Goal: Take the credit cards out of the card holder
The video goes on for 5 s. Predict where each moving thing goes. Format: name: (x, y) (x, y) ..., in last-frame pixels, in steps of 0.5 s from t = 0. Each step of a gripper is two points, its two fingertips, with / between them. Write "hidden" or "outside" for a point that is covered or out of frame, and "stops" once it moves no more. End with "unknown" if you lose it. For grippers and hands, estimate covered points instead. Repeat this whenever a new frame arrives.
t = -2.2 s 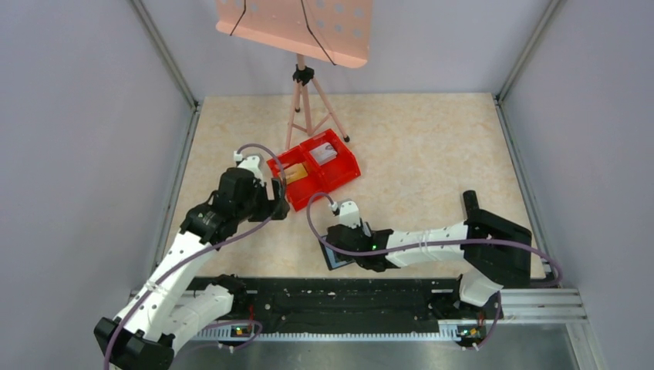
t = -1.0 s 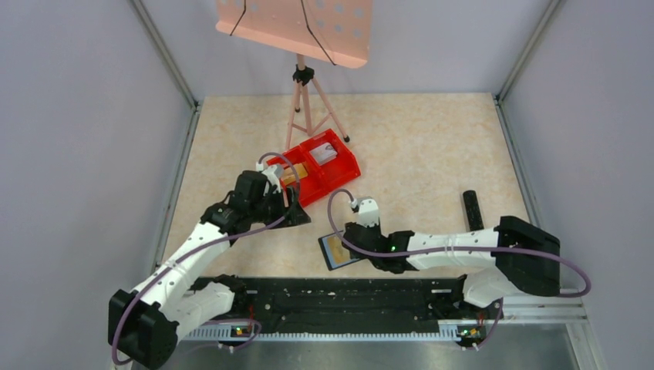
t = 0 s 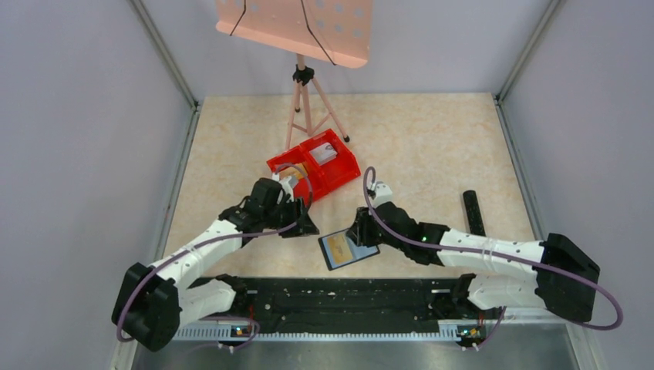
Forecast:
robot's left gripper: (309, 233)/(318, 232) (331, 246)/(332, 246) stops
robot's right gripper: (347, 232)/(354, 230) (353, 240)/(358, 239) (349, 243)/(353, 243) (348, 244)/(353, 244) (348, 244)/(352, 244) (345, 245)/(349, 245) (347, 247)/(348, 247) (349, 247)/(349, 247) (355, 248)/(355, 248) stops

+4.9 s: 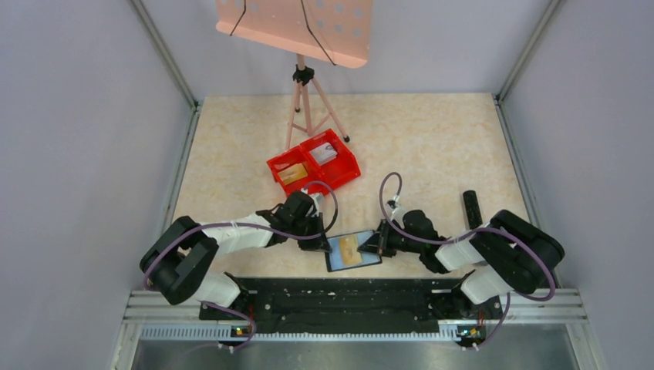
yellow credit card: (350, 249) (352, 247) (354, 246) (359, 242) (366, 238) (365, 241) (360, 247) (360, 250) (356, 238) (311, 187) (282, 167)
robot's left gripper: (330, 250)/(330, 250) (331, 250)/(331, 250) (331, 250)/(331, 250) (331, 250)/(331, 250) (329, 247)/(334, 247) (331, 225)/(344, 227) (343, 233)/(350, 236) (352, 235)/(353, 236) (353, 229)/(353, 229) (301, 176)/(301, 176) (264, 163)/(264, 163)
robot's right gripper: (358, 248)/(358, 248) (360, 245)/(360, 245) (361, 243)/(361, 243) (366, 241)/(366, 241) (378, 229)/(378, 229) (369, 237)/(369, 237) (367, 242)/(367, 242) (367, 243)/(367, 243) (367, 240)/(369, 236) (369, 237)/(378, 230) (369, 238)/(379, 231)

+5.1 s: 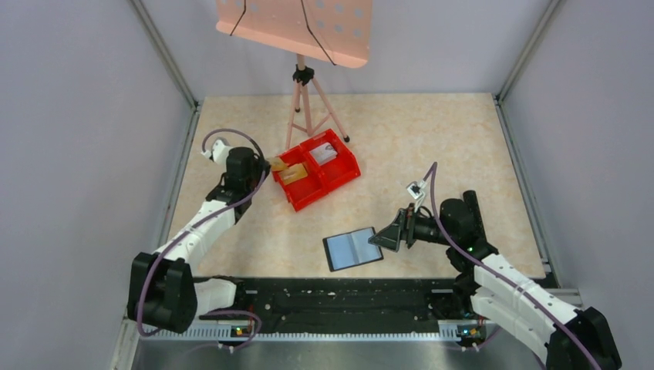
yellow credit card: (278, 165) (287, 167) (289, 168) (292, 170) (294, 172) (294, 173) (294, 173) (294, 173) (294, 173) (294, 173) hidden
robot's left gripper: (265, 162)/(265, 162) (279, 162)/(279, 162) (282, 162)/(282, 162) (284, 165)/(284, 165) (282, 165)/(283, 164) (280, 165)/(283, 162) (276, 160)/(293, 150) (286, 180)/(291, 179) (298, 172)/(298, 172) (301, 174)/(301, 174) (302, 183)/(302, 183)
robot's right gripper: (369, 238)/(379, 232) (368, 238)/(379, 232) (368, 238)/(378, 233) (367, 238)/(378, 233) (367, 238)/(378, 234) (366, 237)/(378, 232) (367, 228)/(382, 226) (372, 221)/(389, 220) stops

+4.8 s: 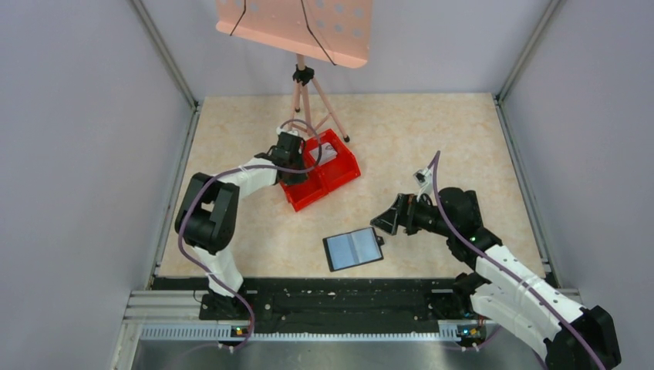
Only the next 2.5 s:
robot's right gripper: (371, 221)/(388, 218) (371, 220)/(388, 217) (371, 218)/(388, 215) (373, 219)/(390, 216) (380, 213)/(401, 210) (394, 202)/(418, 203)

